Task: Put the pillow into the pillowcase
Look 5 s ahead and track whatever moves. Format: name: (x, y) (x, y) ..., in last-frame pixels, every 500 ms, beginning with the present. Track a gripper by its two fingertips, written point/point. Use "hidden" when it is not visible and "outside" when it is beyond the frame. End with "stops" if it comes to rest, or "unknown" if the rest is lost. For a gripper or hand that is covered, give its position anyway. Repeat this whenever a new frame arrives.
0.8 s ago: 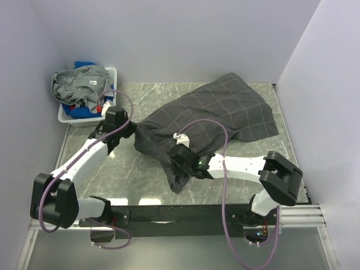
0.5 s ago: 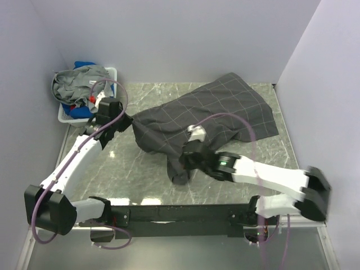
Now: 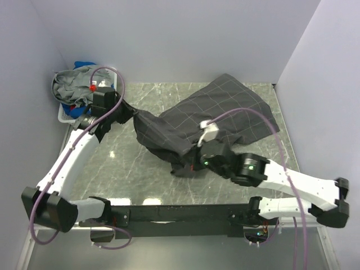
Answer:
dark grey checked pillowcase: (208, 120) (204, 124) (202, 125) (202, 125) (203, 125) (204, 125) (207, 125) (206, 125) (197, 130) (191, 134) (189, 134)
robot's left gripper: (136, 110)/(136, 110) (112, 123)/(121, 114) (114, 128)/(121, 119) (112, 128)/(119, 118) (115, 134)/(122, 124) (123, 142)/(130, 130) (129, 143)/(134, 133) (134, 128)/(134, 128) (125, 112)/(125, 112) (114, 129)/(114, 129) (113, 118)/(113, 118)
robot's right gripper: (184, 157)/(184, 157) (175, 188)/(187, 181) (150, 184)/(158, 178) (152, 172)/(156, 169) (162, 169)/(162, 169) (169, 169)/(169, 169) (188, 169)/(188, 169) (195, 170)/(195, 170) (148, 194)/(148, 194) (142, 206)/(142, 206) (146, 196)/(146, 196)

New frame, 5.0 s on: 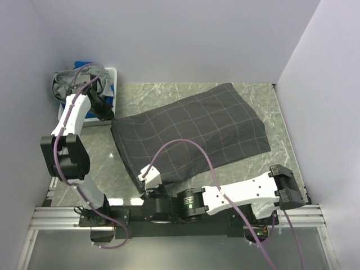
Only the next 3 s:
dark grey checked pillowcase: (188, 134) (183, 139) (183, 140) (186, 143) (190, 144) (194, 146) (196, 147)
robot's left gripper: (113, 119)/(113, 119) (91, 112)/(97, 103) (166, 102)/(169, 101) (187, 133)/(187, 133) (168, 126)/(182, 122) (141, 143)/(158, 137) (132, 153)/(148, 146)
robot's right gripper: (146, 197)/(146, 197) (153, 214)/(165, 200) (199, 111)/(213, 116) (209, 130)/(221, 137) (210, 124)/(224, 129) (198, 165)/(211, 165) (201, 167)/(217, 167)

